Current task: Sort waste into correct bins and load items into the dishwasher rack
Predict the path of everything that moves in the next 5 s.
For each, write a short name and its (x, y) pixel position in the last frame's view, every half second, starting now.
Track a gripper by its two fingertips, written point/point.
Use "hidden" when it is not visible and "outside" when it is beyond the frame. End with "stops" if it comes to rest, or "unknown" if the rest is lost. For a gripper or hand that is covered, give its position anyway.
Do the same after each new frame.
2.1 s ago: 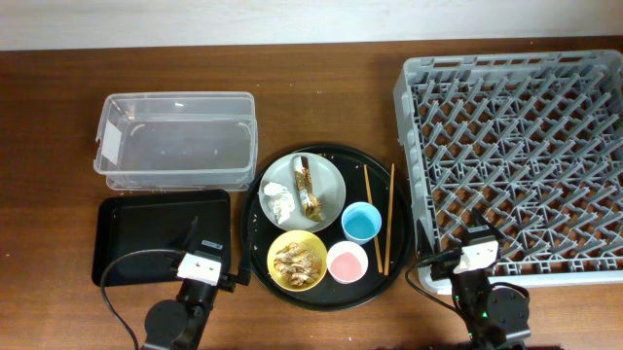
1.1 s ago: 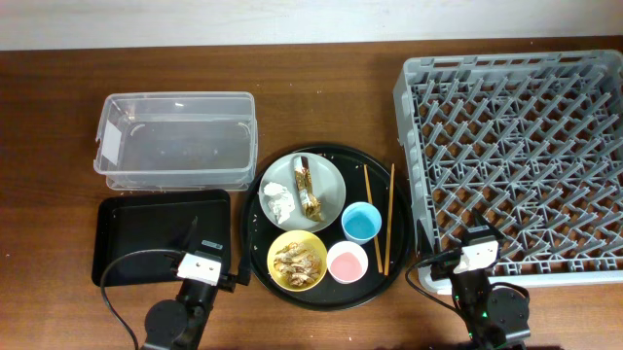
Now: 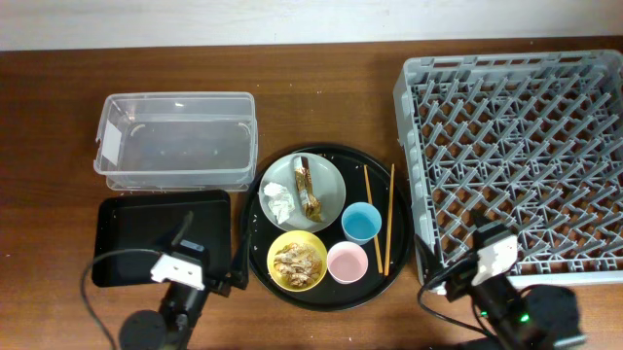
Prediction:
pink cup: (347, 262) (347, 262) (347, 262) (343, 270) (342, 207) (356, 188) (361, 194) (407, 205) (476, 222) (464, 226) (454, 226)
robot's left gripper: (193, 213)/(247, 230) (232, 187)/(280, 207) (321, 251)/(349, 268) (326, 257)/(326, 257) (312, 185)/(312, 185) (331, 177)/(331, 177) (340, 184)/(340, 184) (336, 171)/(338, 185) (321, 170)/(336, 179) (327, 201)/(360, 219) (326, 207)/(350, 221)
robot's right gripper: (417, 235)/(469, 212) (413, 189)/(463, 177) (465, 183)/(511, 204) (464, 188)/(511, 208) (456, 188)/(503, 203) (392, 221)/(393, 180) (362, 214)/(362, 181) (379, 194)/(385, 176) (476, 220)/(501, 232) (441, 202)/(484, 214) (463, 193)/(513, 206)

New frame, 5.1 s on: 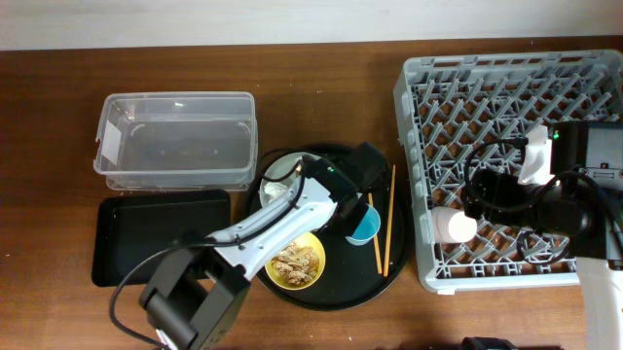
blue cup: (361, 223) (355, 190) (363, 166) (428, 182) (493, 198) (525, 211) (508, 221) (501, 225) stops
yellow bowl: (296, 260) (296, 260) (296, 260) (296, 260) (296, 260) (296, 260) (296, 260) (290, 259) (280, 258) (271, 257) (209, 216)
beige food scraps: (295, 262) (295, 262) (295, 262) (295, 262) (295, 262) (295, 262) (295, 262) (290, 262) (281, 262) (273, 262) (202, 228)
robot's left gripper: (330, 211)/(346, 221) (329, 169)/(329, 169) (346, 164)/(346, 164) (348, 165)/(348, 165) (326, 176)/(340, 175) (322, 177)/(339, 177) (308, 183)/(327, 186) (299, 240)/(325, 250) (314, 266)/(322, 269) (299, 261)/(299, 261) (221, 213)/(221, 213)
robot's right gripper: (463, 194)/(513, 206) (441, 197)/(488, 199) (361, 185)/(380, 159) (347, 190)/(359, 172) (505, 189)/(530, 203) (503, 210)/(537, 229) (496, 164)/(540, 182) (480, 177)/(531, 185) stops

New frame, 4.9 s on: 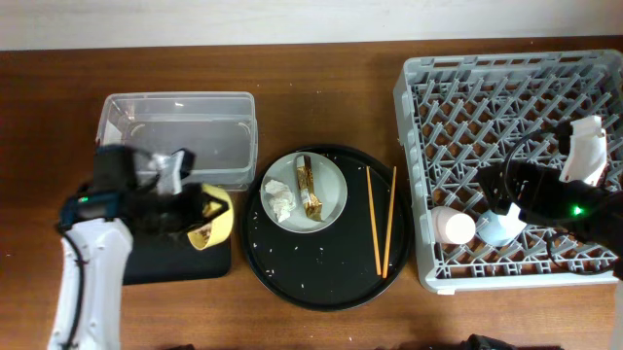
yellow bowl: (210, 217) (203, 213) (200, 210) (209, 215) (282, 251) (312, 262) stops
beige food scraps: (203, 225) (195, 243) stops
gold wrapper: (308, 190) (308, 190) (308, 190) (308, 190) (308, 190) (308, 190) hidden (308, 194) hidden (194, 158) (194, 158)
robot's left gripper: (229, 207)/(229, 207) (200, 201)/(200, 201) (195, 199)/(195, 199) (205, 203)/(205, 203) (301, 256)/(301, 256) (314, 259)/(340, 276) (294, 173)/(326, 184) (316, 193)/(316, 193) (228, 110)/(234, 110) (273, 161)/(303, 167) (281, 201)/(283, 202)

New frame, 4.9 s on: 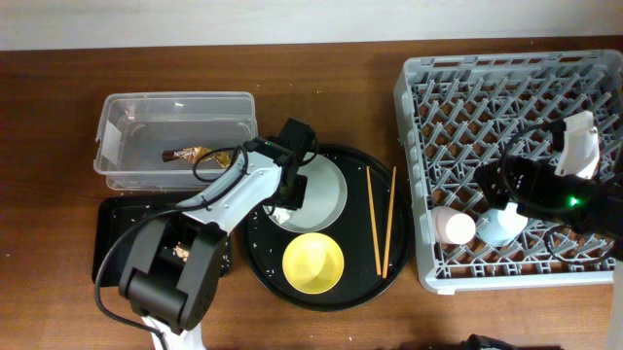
crumpled white napkin: (279, 205) (274, 156) (231, 142) stops
robot's left gripper: (274, 199)/(289, 201) (273, 140)/(273, 140) (197, 126)/(241, 126) (162, 156)/(226, 162) (162, 157)/(226, 163) (162, 157)/(226, 164) (162, 157)/(226, 164) (156, 159)/(221, 166) (163, 207)/(223, 215) (184, 216)/(237, 224) (187, 220)/(238, 227)
robot's right gripper: (476, 174)/(523, 185) (476, 174)/(524, 185) (474, 173)/(521, 185) (466, 196)/(514, 193) (465, 187)/(511, 187) (460, 182)/(502, 189) (500, 196)/(566, 198) (507, 193)/(574, 199) (507, 193)/(574, 199) (507, 193)/(574, 199) (508, 185)/(575, 191)

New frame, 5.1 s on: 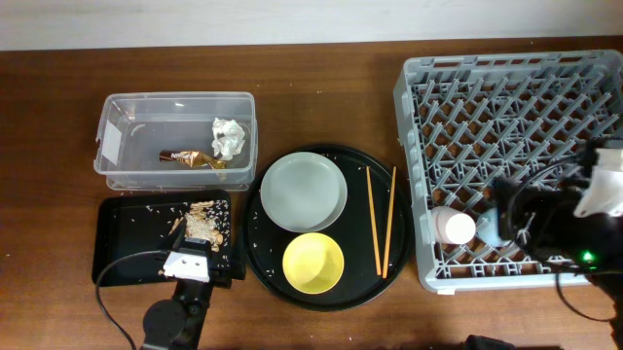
yellow bowl: (313, 262) (316, 263) (323, 264) (368, 225) (423, 176) (465, 137) (458, 138) stops
grey plate: (303, 193) (303, 193) (303, 193) (303, 193) (303, 193) (303, 193) (303, 193) (325, 178) (436, 106) (493, 96) (514, 126)
robot's right gripper: (492, 181)/(554, 181) (342, 254)/(386, 241) (341, 267)/(341, 267) (512, 127)/(512, 127) (520, 112)/(520, 112) (435, 129)/(467, 109) (327, 192)/(355, 194) (340, 206)/(349, 207) (424, 137)/(425, 137) (554, 99)/(554, 99) (490, 99)/(509, 86)

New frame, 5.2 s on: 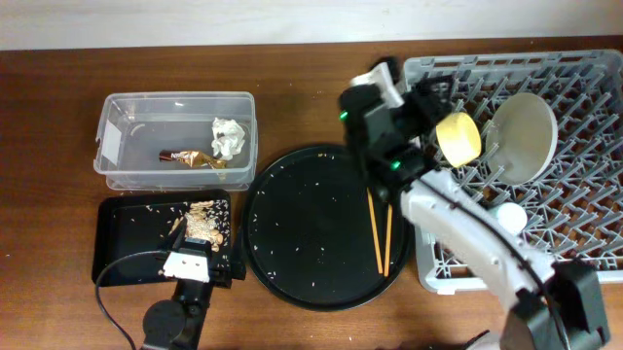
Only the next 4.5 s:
wooden chopstick: (389, 222) (389, 222) (386, 211) hidden hidden (424, 151) stops
wooden chopstick: (373, 221) (373, 221) (366, 220) (363, 220) (364, 220) (369, 213) (404, 176) (425, 153) stops
robot's right gripper: (420, 95)/(442, 80) (375, 197)/(397, 197) (386, 219)/(387, 219) (437, 129)/(437, 129) (354, 192)/(377, 188) (364, 215)/(364, 215) (447, 132)/(448, 132) (436, 157)/(480, 153) (440, 214)/(499, 190) (412, 241)/(461, 221)

